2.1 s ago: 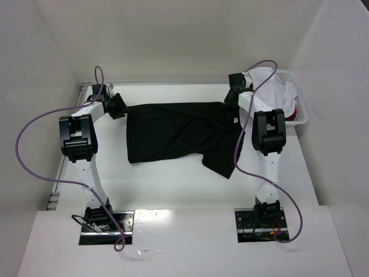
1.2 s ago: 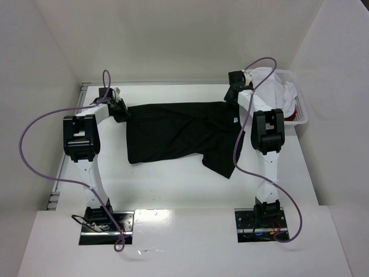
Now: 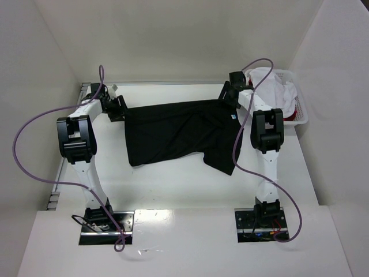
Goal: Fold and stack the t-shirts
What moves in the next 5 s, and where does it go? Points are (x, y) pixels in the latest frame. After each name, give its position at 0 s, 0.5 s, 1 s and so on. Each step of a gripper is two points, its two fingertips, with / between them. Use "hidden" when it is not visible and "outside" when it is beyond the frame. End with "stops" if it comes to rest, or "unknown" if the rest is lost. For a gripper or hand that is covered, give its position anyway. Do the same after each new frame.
black t-shirt: (184, 133) (184, 133) (184, 133) (184, 133) (187, 135) (188, 135) (189, 135) (189, 135) (188, 135) (184, 133) (170, 128)
robot's left gripper: (124, 119)/(132, 116) (126, 119)/(132, 116) (131, 118)/(131, 118) (132, 120)/(132, 120) (131, 121)/(131, 121) (132, 124)/(136, 123) (126, 105)/(136, 102) (141, 108)/(141, 108) (141, 115)/(141, 115) (135, 114)/(135, 114) (121, 105)/(121, 105)
robot's right gripper: (221, 101)/(233, 106) (221, 110)/(229, 113) (226, 113)/(226, 113) (230, 108)/(230, 108) (235, 114)/(235, 114) (233, 115)/(242, 118) (226, 95)/(239, 100) (221, 108)/(221, 108) (223, 109)/(223, 109) (224, 110)/(225, 110) (226, 101)/(228, 101)

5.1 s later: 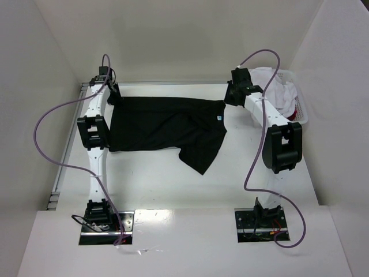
robot's left gripper: (120, 105)/(120, 105) (107, 103)/(123, 99) (118, 143)/(132, 134) (116, 139)/(128, 129) (108, 137)/(119, 125) (107, 137)/(118, 124) (110, 139)/(119, 128) (110, 148)/(118, 138) (112, 155)/(119, 146) (114, 155)/(119, 149) (117, 152)/(117, 152)
robot's right gripper: (226, 102)/(227, 103) (222, 118)/(230, 120) (208, 144)/(225, 149) (210, 144)/(223, 149) (213, 144)/(220, 146) (217, 146)/(217, 146) (220, 151)/(222, 152) (214, 143)/(227, 150) (203, 157)/(218, 163) (203, 160)/(214, 164) (208, 162)/(208, 162)

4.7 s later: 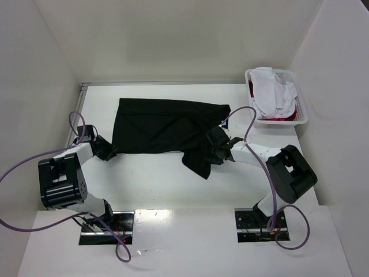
black t-shirt: (172, 129) (173, 130) (175, 127) (177, 125) stops
robot's left gripper: (116, 154)/(118, 150) (116, 152)/(116, 152) (111, 142)/(111, 142) (112, 129)/(112, 129) (117, 120)/(117, 120) (116, 122)/(120, 118) (110, 112)/(121, 102) (132, 123)/(143, 116) (128, 130)/(136, 125) stops
robot's right gripper: (205, 160)/(210, 162) (211, 161)/(211, 161) (214, 158)/(214, 158) (218, 137)/(218, 137) (217, 134)/(217, 134) (218, 133)/(224, 137) (215, 119)/(229, 127) (210, 137)/(224, 144) (212, 141)/(226, 148) (217, 146)/(223, 149) (219, 142)/(219, 142)

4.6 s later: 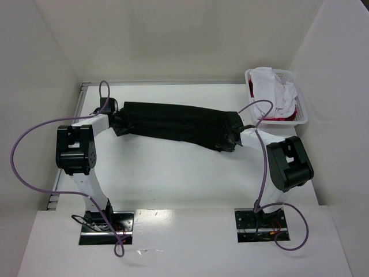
robot's left gripper: (128, 132)/(135, 127) (128, 132)/(135, 127) (128, 132)/(136, 127) (129, 131)/(136, 126) (125, 127)/(135, 121) (130, 116)/(132, 115) (131, 126)/(132, 125) (130, 130)/(130, 130) (123, 134)/(123, 134) (119, 139)/(119, 139) (108, 135)/(118, 127)
robot's right gripper: (217, 147)/(222, 149) (218, 138)/(218, 138) (218, 121)/(219, 122) (214, 108)/(227, 116) (214, 114)/(223, 119) (200, 123)/(204, 125) (197, 116)/(200, 118) (196, 116)/(199, 117) (196, 116)/(198, 117) (196, 116)/(198, 117) (195, 112)/(201, 114)

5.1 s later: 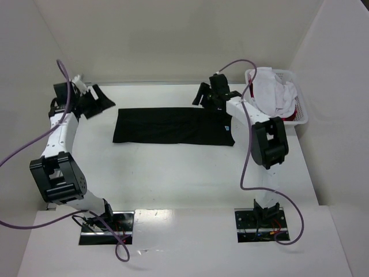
black t-shirt: (175, 126) (175, 126) (175, 126) (176, 126) (179, 129) (178, 132) (183, 139) (186, 144) stops
robot's left gripper: (102, 111)/(114, 104) (128, 106)/(141, 114) (130, 117)/(140, 127) (131, 120)/(143, 130) (135, 132)/(149, 138) (144, 152)/(158, 158) (162, 170)/(176, 178) (172, 182)/(186, 189) (169, 146)/(186, 151) (169, 166)/(186, 170) (171, 171)/(188, 176)
robot's right gripper: (193, 103)/(204, 108) (199, 111)/(214, 119) (202, 118)/(217, 127) (202, 127)/(216, 136) (199, 125)/(213, 134) (195, 113)/(209, 121) (189, 103)/(203, 110) (188, 101)/(202, 106) (191, 81)/(207, 87) (188, 114)/(204, 119) (185, 109)/(200, 114)

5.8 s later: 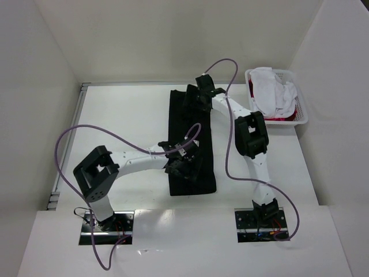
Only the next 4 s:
black t-shirt: (191, 143) (191, 143) (191, 143) (191, 143) (191, 143) (191, 143) (191, 143) (190, 141) (190, 128)
robot's left gripper: (177, 174)/(194, 180) (167, 162)/(185, 162) (164, 171)/(180, 169) (161, 180)/(176, 178) (162, 185)/(177, 183) (169, 186)/(180, 184) (171, 190)/(179, 188) (174, 191)/(174, 191) (174, 160)/(174, 160)
robot's right gripper: (184, 105)/(200, 109) (199, 115)/(215, 121) (198, 158)/(213, 165) (202, 167)/(216, 174) (208, 178)/(219, 184) (208, 183)/(216, 187) (210, 185)/(213, 187) (211, 185)/(211, 185) (207, 154)/(207, 154)

